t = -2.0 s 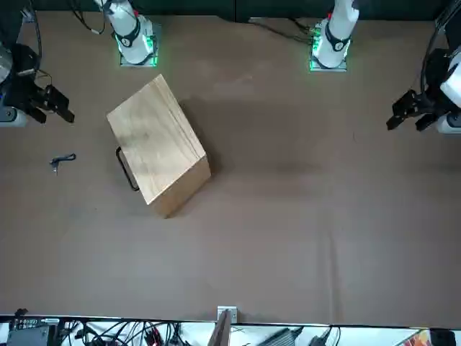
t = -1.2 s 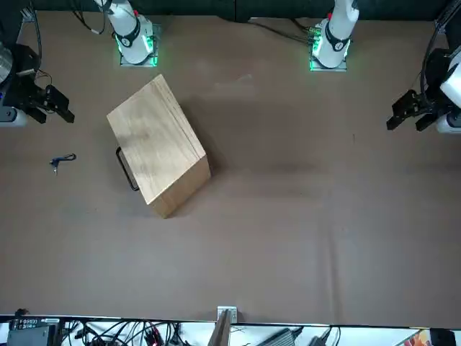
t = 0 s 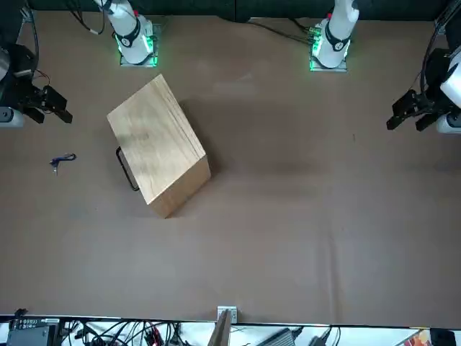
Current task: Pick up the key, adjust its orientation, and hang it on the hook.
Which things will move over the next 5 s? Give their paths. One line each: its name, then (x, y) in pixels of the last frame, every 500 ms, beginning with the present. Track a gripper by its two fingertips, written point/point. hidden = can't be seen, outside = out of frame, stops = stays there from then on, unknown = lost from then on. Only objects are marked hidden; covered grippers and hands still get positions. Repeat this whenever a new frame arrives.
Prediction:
left gripper: (70, 121)/(41, 121) (63, 129)/(39, 119) (47, 135)/(30, 114) (25, 137)/(19, 108) (12, 141)/(17, 110) (27, 151)/(33, 124) (47, 159)/(50, 136) (59, 163)/(62, 141) (66, 165)/(68, 144) (70, 167)/(71, 146) (71, 165)/(73, 151)

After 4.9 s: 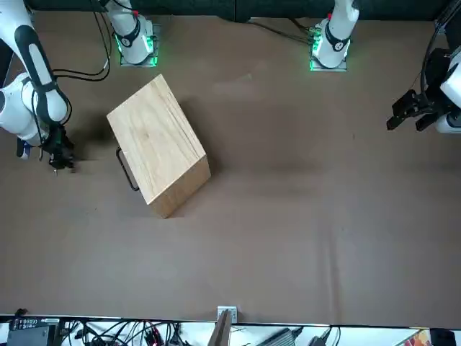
key with dark blue loop strap: (61, 161) (61, 161) (59, 163) (57, 165) (55, 166) (53, 170) (55, 175) (71, 190) (87, 204) (104, 214) (118, 214)
left gripper: (71, 166)/(73, 150) (71, 162)/(72, 158) (70, 162)/(70, 158) (68, 162)/(69, 158) (67, 162)/(68, 158) (66, 162)/(67, 159) (67, 164)/(68, 162) (78, 177)/(77, 176) (89, 189)/(87, 190) (101, 198)/(98, 200) (112, 201)/(109, 204)

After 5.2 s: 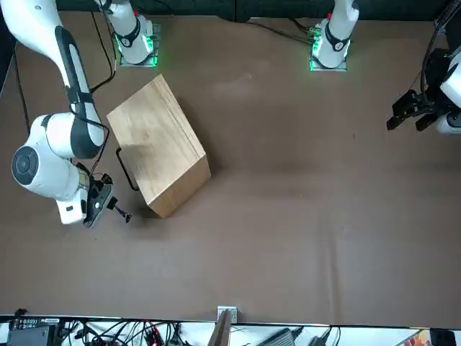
key with dark blue loop strap: (123, 214) (130, 211) (136, 209) (140, 209) (141, 209) (143, 209) (143, 209) (143, 209) (144, 210) (149, 212) (149, 210)
left gripper: (115, 204)/(113, 207) (121, 203)/(119, 207) (126, 202)/(125, 206) (129, 202)/(128, 206) (131, 203)/(130, 207) (133, 203)/(132, 206) (133, 203)/(132, 206) (133, 202)/(131, 207) (131, 199)/(127, 213) (127, 197)/(120, 221) (123, 196)/(114, 223)

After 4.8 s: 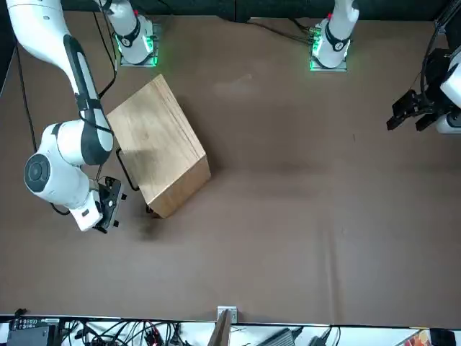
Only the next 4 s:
left gripper: (125, 197)/(117, 224) (117, 192)/(107, 219) (109, 185)/(96, 213) (99, 160)/(79, 184) (82, 139)/(55, 154) (71, 122)/(42, 128) (67, 116)/(38, 117) stops

